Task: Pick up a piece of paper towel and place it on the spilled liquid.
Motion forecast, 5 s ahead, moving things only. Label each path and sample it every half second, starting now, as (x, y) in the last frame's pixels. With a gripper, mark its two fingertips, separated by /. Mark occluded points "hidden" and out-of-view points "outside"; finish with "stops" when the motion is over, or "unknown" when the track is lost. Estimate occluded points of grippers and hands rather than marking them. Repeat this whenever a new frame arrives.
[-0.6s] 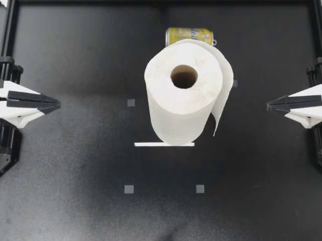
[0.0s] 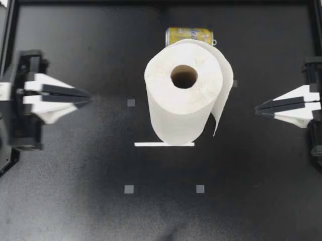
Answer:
white paper towel sheet: (218, 85) (218, 85) (218, 85) (218, 85) (219, 85) (221, 84) (223, 84) (224, 85) (236, 92) (252, 94) (253, 84)
robot's left gripper: (80, 95)/(80, 99) (147, 76)/(148, 80) (160, 71)/(161, 75) (160, 72)/(160, 76) (160, 73)/(160, 76) (159, 73)/(159, 77) (157, 73)/(158, 77) (156, 76)/(157, 79) stops
robot's right gripper: (265, 113)/(265, 109) (268, 111)/(268, 108) (266, 124)/(268, 121) (228, 152)/(251, 128) (212, 129)/(250, 108) (215, 108)/(254, 92) (217, 93)/(241, 82) (228, 90)/(228, 89) (248, 97)/(248, 97) (291, 85)/(291, 85) (274, 79)/(274, 79)

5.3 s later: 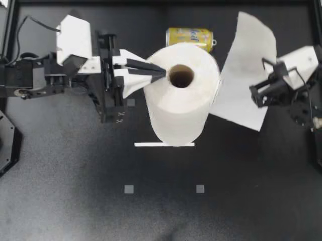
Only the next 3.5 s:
white paper towel sheet: (247, 75) (242, 61) (236, 60) (233, 57) stops
robot's left gripper: (153, 72)/(153, 75) (143, 58)/(143, 62) (133, 58)/(133, 62) (132, 59)/(132, 62) (132, 59)/(132, 62) (131, 61)/(131, 64) (121, 76)/(122, 80) (118, 89)/(119, 93)
robot's right gripper: (266, 62)/(266, 62) (257, 46)/(257, 46) (245, 44)/(245, 44) (232, 43)/(244, 35) (236, 38)/(260, 23) (255, 39)/(281, 25) (248, 78)/(251, 73) (263, 109)/(262, 106)

